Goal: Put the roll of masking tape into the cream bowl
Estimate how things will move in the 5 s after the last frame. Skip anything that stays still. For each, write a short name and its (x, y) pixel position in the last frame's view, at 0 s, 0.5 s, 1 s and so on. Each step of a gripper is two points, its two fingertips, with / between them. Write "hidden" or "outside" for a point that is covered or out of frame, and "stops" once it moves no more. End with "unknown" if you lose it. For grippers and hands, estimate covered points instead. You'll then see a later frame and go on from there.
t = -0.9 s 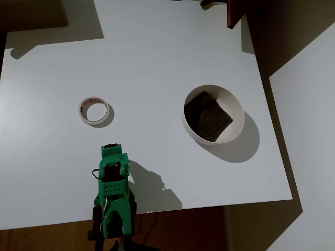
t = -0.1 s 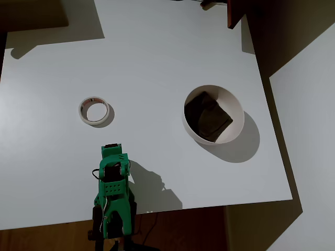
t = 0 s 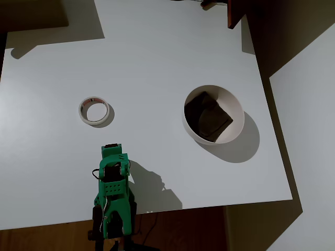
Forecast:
roll of masking tape: (94, 110) (94, 110) (94, 110) (94, 110) (94, 110) (94, 110) (94, 111) (94, 114) (110, 105) (136, 89) (196, 90)
gripper: (113, 148)/(113, 148) (113, 148)/(113, 148) (113, 144)/(113, 144) (109, 131)/(109, 130) (101, 130)/(100, 116) (100, 128)/(99, 115) (99, 130)/(99, 122) (97, 129)/(97, 127) (90, 113)/(90, 111) (128, 102)/(129, 100) (189, 99)/(191, 98)

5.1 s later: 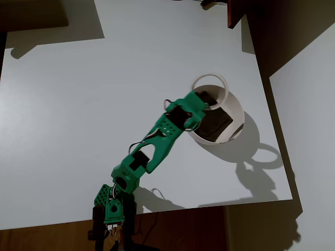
roll of masking tape: (210, 92) (226, 114) (216, 122) (214, 124) stops
gripper: (198, 101)/(200, 100) (215, 121)/(216, 120) (212, 122)/(222, 117) (204, 106)/(204, 106) (145, 82)/(145, 82) (108, 105)/(108, 105) (109, 125)/(109, 125) (110, 138)/(110, 138) (112, 147)/(112, 147) stops

